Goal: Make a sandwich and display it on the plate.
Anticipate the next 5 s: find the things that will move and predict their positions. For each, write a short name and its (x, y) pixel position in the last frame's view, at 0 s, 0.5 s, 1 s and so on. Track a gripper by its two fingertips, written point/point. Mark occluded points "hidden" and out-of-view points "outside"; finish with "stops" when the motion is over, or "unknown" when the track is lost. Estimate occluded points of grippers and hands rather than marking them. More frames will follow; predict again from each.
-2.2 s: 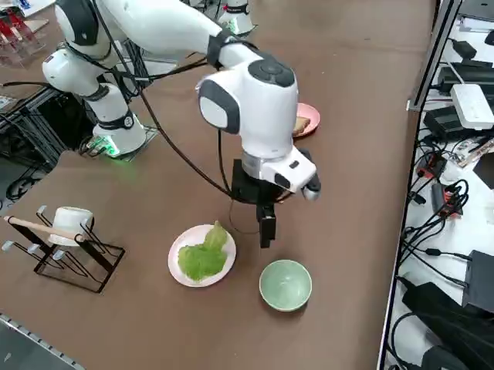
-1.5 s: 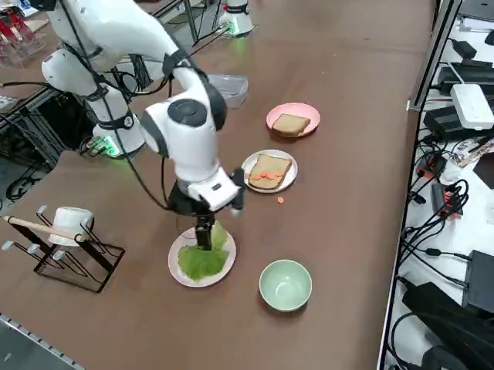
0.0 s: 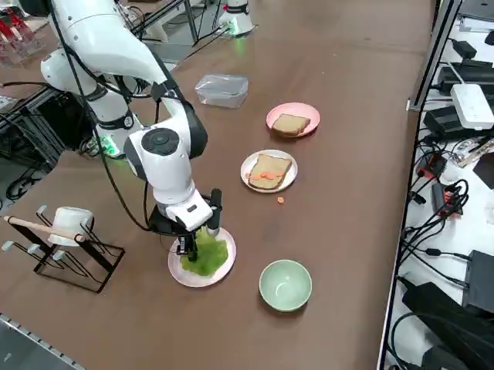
green lettuce leaf: (204, 254) (204, 240) (216, 219) (240, 190) (265, 160) (265, 163) (266, 166) (266, 169) stops
gripper: (193, 257)/(193, 255) (192, 254)/(192, 252) (206, 212)/(207, 211) (242, 171)/(242, 171) (256, 158)/(256, 158) (258, 160)/(259, 160) (259, 163)/(259, 163) (258, 165)/(259, 164) (255, 164)/(265, 160) (256, 151)/(271, 145) (269, 125)/(285, 117)

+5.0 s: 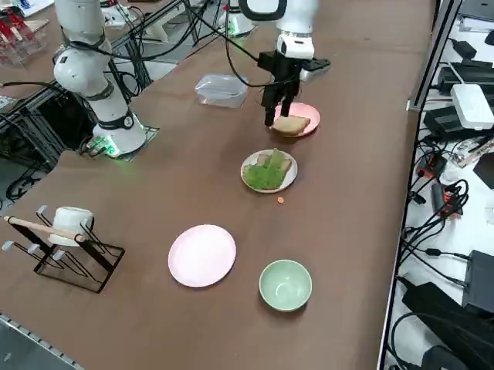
gripper: (269, 125)/(285, 117) (276, 113)/(294, 99) (283, 119)/(302, 102) (278, 131)/(296, 114) (276, 134)/(294, 118) (275, 137)/(293, 121) (275, 137)/(291, 122) (275, 140)/(289, 125) (277, 138)/(290, 125) (279, 138)/(287, 129) (285, 133)/(287, 130)

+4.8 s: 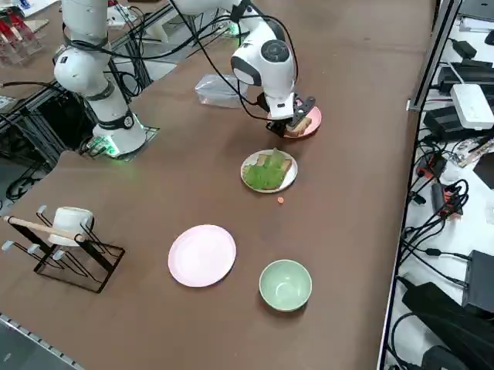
slice of bread: (293, 125) (296, 122) (300, 114) (298, 115) (288, 129) (279, 143) (277, 147) (275, 152) (272, 157) (272, 160) (271, 163)
gripper: (283, 135)/(286, 131) (287, 130)/(288, 128) (291, 118)/(293, 116) (293, 103)/(294, 101) (276, 118)/(278, 115) (268, 145)/(269, 142) (264, 149)/(265, 146) (261, 156)/(263, 153) (259, 162)/(260, 159) (257, 166)/(259, 162) (253, 173)/(260, 158)

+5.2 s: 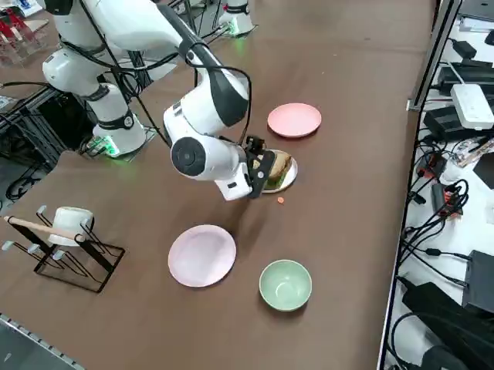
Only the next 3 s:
gripper: (253, 178)/(263, 153) (253, 186)/(263, 157) (260, 175)/(270, 142) (263, 148)/(276, 114) (259, 101)/(272, 72) (251, 47)/(267, 28) (240, 28)/(257, 13)

